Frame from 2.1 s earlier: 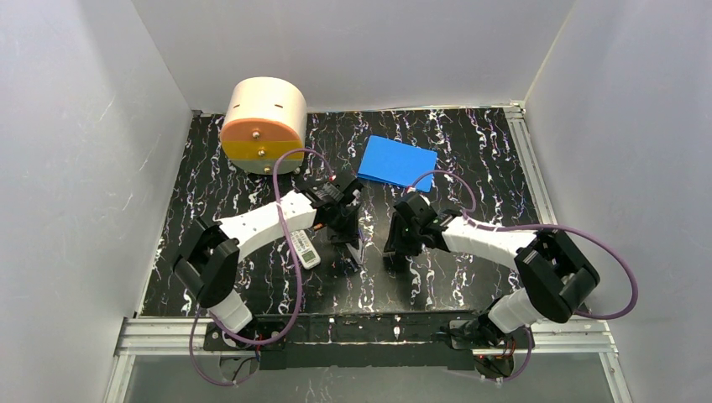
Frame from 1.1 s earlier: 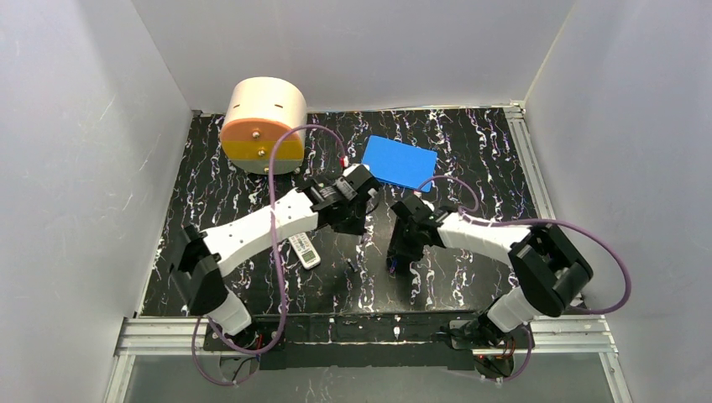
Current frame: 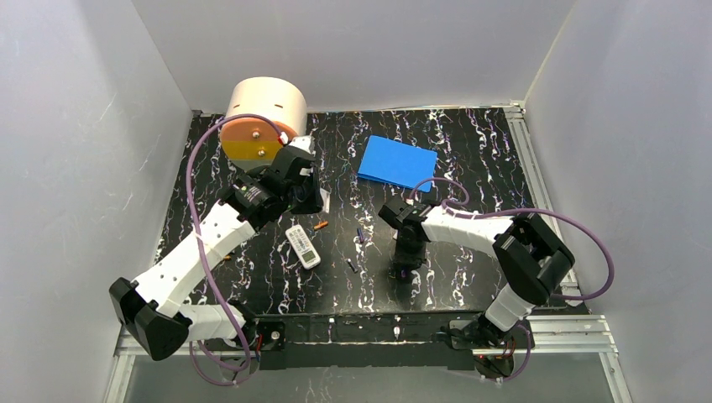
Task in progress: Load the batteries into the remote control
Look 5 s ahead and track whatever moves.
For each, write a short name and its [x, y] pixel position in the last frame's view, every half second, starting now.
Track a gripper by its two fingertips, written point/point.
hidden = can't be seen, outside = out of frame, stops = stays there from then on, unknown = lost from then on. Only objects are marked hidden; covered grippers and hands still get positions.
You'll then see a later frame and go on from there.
white remote control with battery compartment: [317, 199] [322, 197] [348, 170] [366, 152] [362, 143] [362, 137] [363, 134] [363, 133] [363, 128] stops
purple battery: [402, 271] hidden hidden [397, 144] [389, 140] [384, 136] hidden hidden hidden [384, 117] [381, 120]
robot's left gripper: [315, 202]/[320, 201] [321, 200]/[326, 200] [343, 176]/[347, 175] [368, 156]/[370, 155] [365, 144]/[366, 142] [364, 144]/[365, 142] [365, 138]/[365, 135] [364, 138]/[365, 135] [364, 137]/[364, 134] [362, 128]/[362, 126] [362, 131]/[361, 129]
robot's right gripper: [402, 268]/[407, 269] [402, 255]/[404, 256] [398, 168]/[400, 168] [397, 136]/[400, 136] [389, 133]/[393, 133] [383, 132]/[387, 132] [380, 129]/[387, 129] [378, 123]/[391, 123] [375, 115]/[397, 118] [387, 123]/[402, 141] [377, 104]/[381, 125]

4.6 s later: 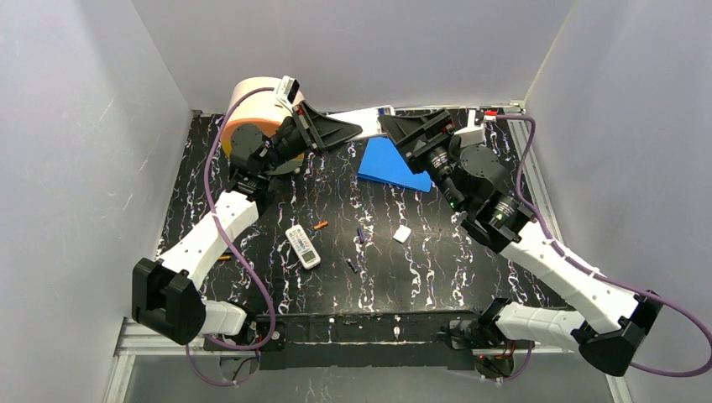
white remote control with battery compartment: [363, 122] [359, 126] [355, 130] [355, 130] [356, 129] [356, 128] [343, 147] [329, 166] [312, 180] [293, 191] [274, 201]
purple battery: [384, 117] [381, 121] [377, 126] [377, 126] [378, 125] [378, 124] [363, 143] [347, 162] [328, 177] [307, 187] [286, 197]
robot's left gripper: [362, 128]/[362, 126] [362, 133]/[361, 131] [360, 136]/[359, 135] [360, 135]/[359, 134] [359, 134]/[359, 132] [359, 133]/[358, 130] [359, 133]/[358, 131] [335, 160]/[337, 158] [299, 193]/[303, 193] [273, 205]/[277, 204] [271, 205]/[276, 204]
robot's right gripper: [382, 116]/[393, 136] [374, 106]/[377, 125] [375, 109]/[375, 120] [374, 110]/[374, 118] [375, 103]/[378, 120] [376, 112]/[379, 118] [375, 108]/[383, 124] [420, 131]/[437, 149] [364, 235]/[383, 234] [345, 258]/[362, 251] [347, 247]/[363, 241]

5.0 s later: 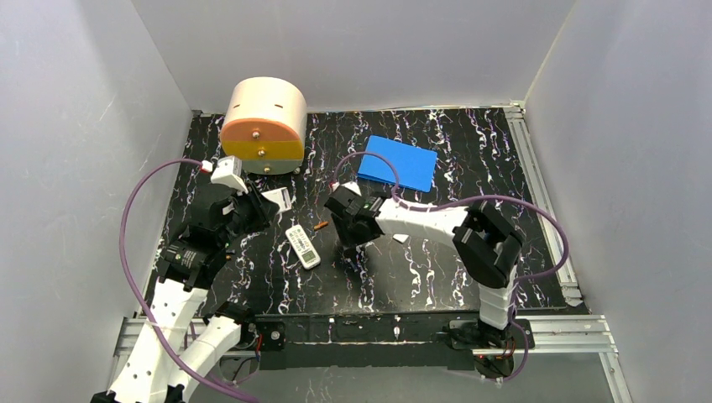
white remote control with battery compartment: [273, 201] [275, 200] [277, 199] [275, 200] [274, 203] [271, 197] [268, 190] [265, 184] [268, 182] [281, 182] [310, 183]
purple battery: [285, 198] [287, 197] [289, 196] [288, 197] [287, 199] [283, 193] [280, 187] [276, 181] [280, 179] [294, 179] [325, 181]
robot's left gripper: [271, 205]/[276, 204] [273, 203]/[278, 202] [275, 203]/[279, 202] [274, 204]/[278, 203] [273, 206]/[277, 205] [273, 192]/[278, 192] [261, 189]/[266, 188] [263, 187]/[268, 186] [267, 185]/[272, 184] [273, 184]/[277, 183] [317, 183]/[320, 183]
robot's right gripper: [349, 245]/[365, 239] [353, 235]/[364, 232] [363, 232]/[366, 231] [368, 236]/[368, 236] [359, 222]/[376, 234] [369, 223]/[383, 208] [372, 242]/[373, 220] [368, 245]/[368, 227] [368, 237]/[368, 235] [371, 228]/[372, 226] [388, 189]/[390, 189]

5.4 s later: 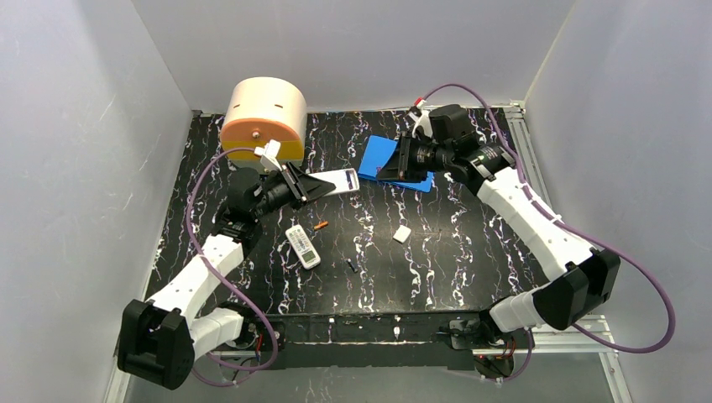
white remote control with battery compartment: [333, 183] [338, 181] [342, 186] [342, 184] [342, 183] [344, 186] [344, 185] [344, 184] [342, 177] [339, 156] [337, 148]
purple battery: [349, 179] [354, 178] [358, 183] [358, 181] [358, 181] [359, 183] [359, 183] [359, 182] [360, 173] [354, 150] [352, 139]
purple battery: [378, 173] [364, 175] [362, 180] [362, 181] [362, 181] [364, 183] [364, 183] [364, 182] [364, 173] [358, 147] [356, 138]
robot's left gripper: [332, 186]/[334, 185] [337, 185]/[338, 183] [339, 189]/[340, 188] [340, 188]/[341, 186] [340, 187]/[341, 185] [342, 190]/[343, 188] [343, 189]/[344, 187] [342, 188]/[343, 186] [342, 180]/[342, 177] [337, 160]/[336, 156] [336, 151]/[334, 147]
robot's right gripper: [378, 176]/[379, 177] [362, 179]/[363, 180] [361, 180]/[362, 180] [362, 184]/[364, 184] [363, 184]/[365, 184] [362, 186]/[364, 186] [363, 185]/[367, 186] [363, 183]/[370, 185] [362, 171]/[382, 180] [363, 134]/[369, 148] [361, 131]/[363, 143]

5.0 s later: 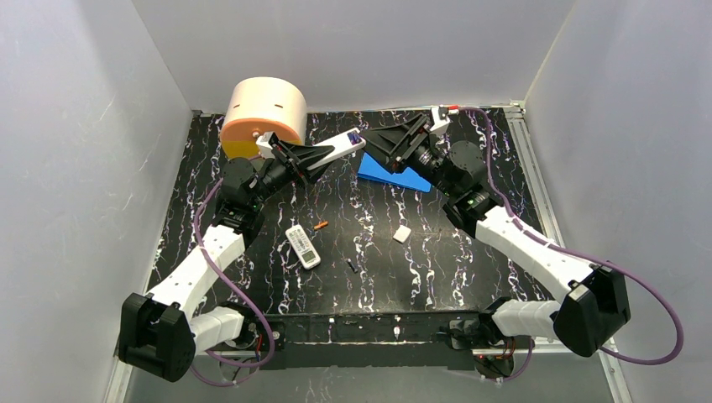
white remote control with battery compartment: [337, 148] [336, 145] [335, 143] [337, 139] [339, 137] [341, 143] [344, 151] [347, 156] [349, 154] [345, 154] [336, 173]
purple battery: [352, 139] [350, 136] [350, 134] [352, 131] [354, 130] [357, 137] [361, 147] [366, 153] [368, 153] [363, 153] [352, 174]
purple battery: [356, 138] [355, 135] [355, 133] [357, 130] [359, 129] [362, 136] [365, 146] [370, 153] [372, 153] [368, 153] [357, 174]
robot's left gripper: [336, 151]/[334, 147] [336, 151]/[334, 146] [336, 149]/[334, 145] [336, 144]/[335, 140] [338, 144]/[338, 141] [341, 150]/[340, 148] [343, 156]/[343, 154] [346, 162]/[346, 159] [347, 159]/[347, 157] [348, 159]/[348, 158] [330, 179]/[331, 176]
robot's right gripper: [361, 131]/[363, 144] [353, 132]/[356, 140] [352, 135]/[354, 140] [353, 131]/[355, 136] [355, 133]/[360, 147] [360, 140]/[367, 150] [357, 150]/[365, 154] [366, 147]/[368, 150] [366, 150]/[366, 151] [364, 152]/[367, 153] [407, 165]/[425, 168]

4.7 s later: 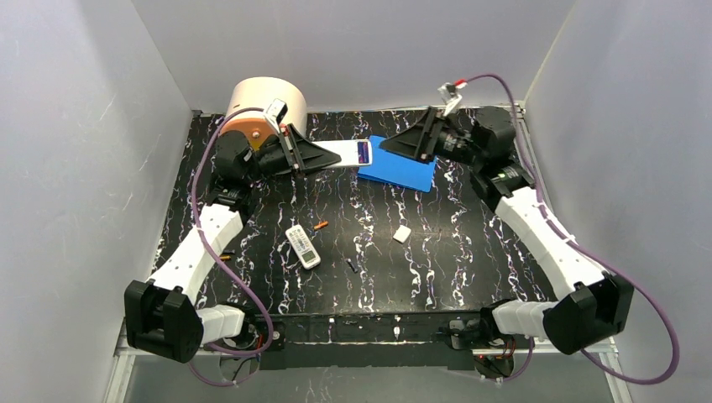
white remote control with battery compartment: [343, 154] [332, 184] [331, 192] [330, 199] [336, 204] [344, 211] [352, 212] stops
purple battery: [360, 153] [348, 186] [345, 197] [344, 204] [349, 211] [356, 218] [364, 219] hidden hidden hidden hidden
purple battery: [366, 153] [352, 186] [349, 198] [348, 205] [353, 212] [360, 220] [367, 220] hidden hidden hidden hidden
robot's left gripper: [340, 158]/[340, 156] [329, 188]/[330, 186] [326, 202]/[328, 200] [326, 202]/[328, 200] [326, 202]/[328, 200] [339, 214]/[341, 212] [348, 214]/[350, 212] [348, 215]/[350, 213] stops
robot's right gripper: [381, 143]/[387, 146] [398, 202]/[420, 197] [396, 241]/[410, 222] [397, 247]/[408, 229] [399, 243]/[407, 231] [390, 228]/[399, 214] [376, 234]/[383, 219] [369, 234]/[375, 220] stops

